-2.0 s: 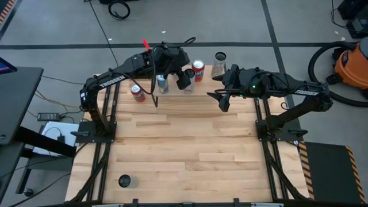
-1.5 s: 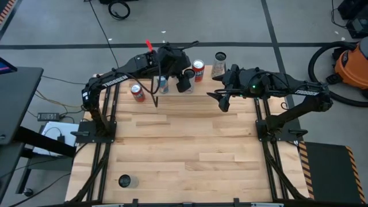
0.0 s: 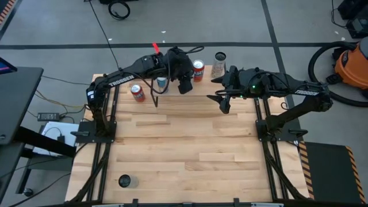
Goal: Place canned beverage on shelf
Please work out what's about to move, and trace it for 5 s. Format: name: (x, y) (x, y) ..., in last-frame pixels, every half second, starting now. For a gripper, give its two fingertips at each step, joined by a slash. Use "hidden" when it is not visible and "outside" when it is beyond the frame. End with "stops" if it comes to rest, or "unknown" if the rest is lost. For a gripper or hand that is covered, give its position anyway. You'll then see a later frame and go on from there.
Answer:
slim silver can with black lid: (187, 81) (186, 81) (185, 81) (182, 82) (180, 81) (179, 79) stops
robot's left gripper: (189, 70)/(192, 78) (188, 71)/(190, 77) (187, 72)/(188, 78) (185, 75)/(184, 81) (183, 74)/(181, 80) (180, 75)/(177, 81) (176, 73)/(173, 78) stops

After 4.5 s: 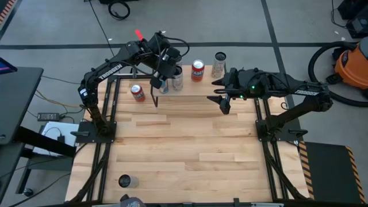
robot's left gripper: (178, 73)/(175, 78) (178, 72)/(175, 77) (177, 72)/(174, 77) (177, 70)/(174, 76) (178, 72)/(175, 78) (181, 69)/(178, 75) (185, 68)/(183, 75) (165, 62)/(165, 70) (157, 67)/(157, 74) stops
robot's right gripper: (207, 97)/(212, 84) (207, 97)/(212, 84) (207, 97)/(212, 84) (207, 97)/(212, 84) (207, 97)/(212, 84) (207, 97)/(212, 84) (202, 91)/(207, 78) (189, 78)/(192, 73) (187, 72)/(188, 72) stops

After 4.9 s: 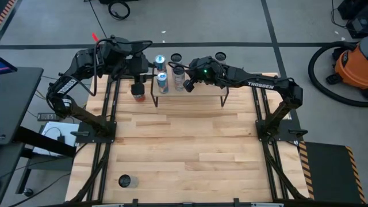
robot's left gripper: (157, 67)/(157, 75) (157, 67)/(157, 75) (157, 67)/(157, 75) (153, 71)/(153, 79) (151, 83)/(150, 90) (148, 84)/(148, 92) (148, 84)/(148, 92) (148, 84)/(148, 92) (148, 84)/(149, 92) (149, 84)/(149, 91) (144, 84)/(144, 91)
robot's right gripper: (186, 71)/(186, 71) (185, 71)/(185, 71) (185, 71)/(185, 71) (191, 72)/(191, 72) (194, 95)/(194, 95) (187, 118)/(186, 114) (185, 121)/(184, 114) (184, 120)/(183, 113) (182, 119)/(182, 112) (186, 127)/(184, 114) (182, 124)/(180, 110)

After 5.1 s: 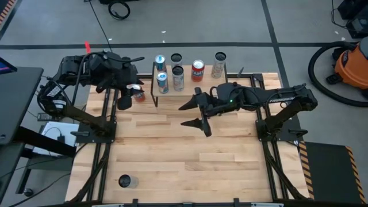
robot's left gripper: (144, 84)/(144, 91) (144, 84)/(144, 91) (139, 89)/(139, 96) (126, 93)/(127, 101) (130, 107)/(131, 115) (135, 112)/(135, 119) (136, 109)/(137, 116) stops
robot's right gripper: (181, 124)/(179, 110) (179, 120)/(177, 106) (175, 148)/(169, 133) (170, 158)/(165, 143) (170, 159)/(164, 144) (160, 167)/(154, 152) (153, 174)/(148, 160) (144, 177)/(140, 163) (137, 183)/(134, 169) (137, 184)/(135, 170) (137, 179)/(136, 165)

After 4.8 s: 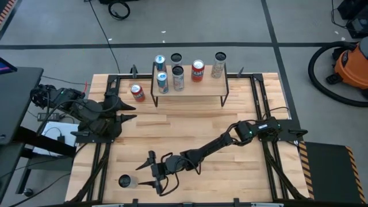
robot's left gripper: (136, 109)/(137, 116) (137, 110)/(138, 116) (139, 113)/(140, 119) (141, 112)/(142, 119) (142, 119)/(142, 126) (143, 122)/(143, 129) (143, 122)/(143, 128) (136, 138)/(135, 144) (132, 146)/(130, 153) (135, 144)/(133, 151) (135, 144)/(133, 151)
robot's right gripper: (137, 184)/(135, 170) (141, 175)/(140, 160) (143, 170)/(142, 155) (143, 166)/(143, 151) (143, 166)/(143, 152) (143, 168)/(144, 153) (143, 169)/(144, 154) (151, 166)/(152, 151) (156, 159)/(158, 143) stops

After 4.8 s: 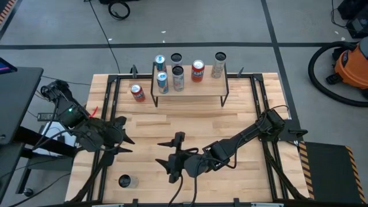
robot's left gripper: (135, 144)/(133, 151) (135, 143)/(133, 150) (133, 139)/(131, 149) (132, 134)/(129, 151) (133, 134)/(129, 152) (138, 136)/(131, 155) (138, 137)/(131, 156) (138, 136)/(132, 155) (138, 143)/(130, 162) (137, 154)/(129, 172) (131, 161)/(125, 179)

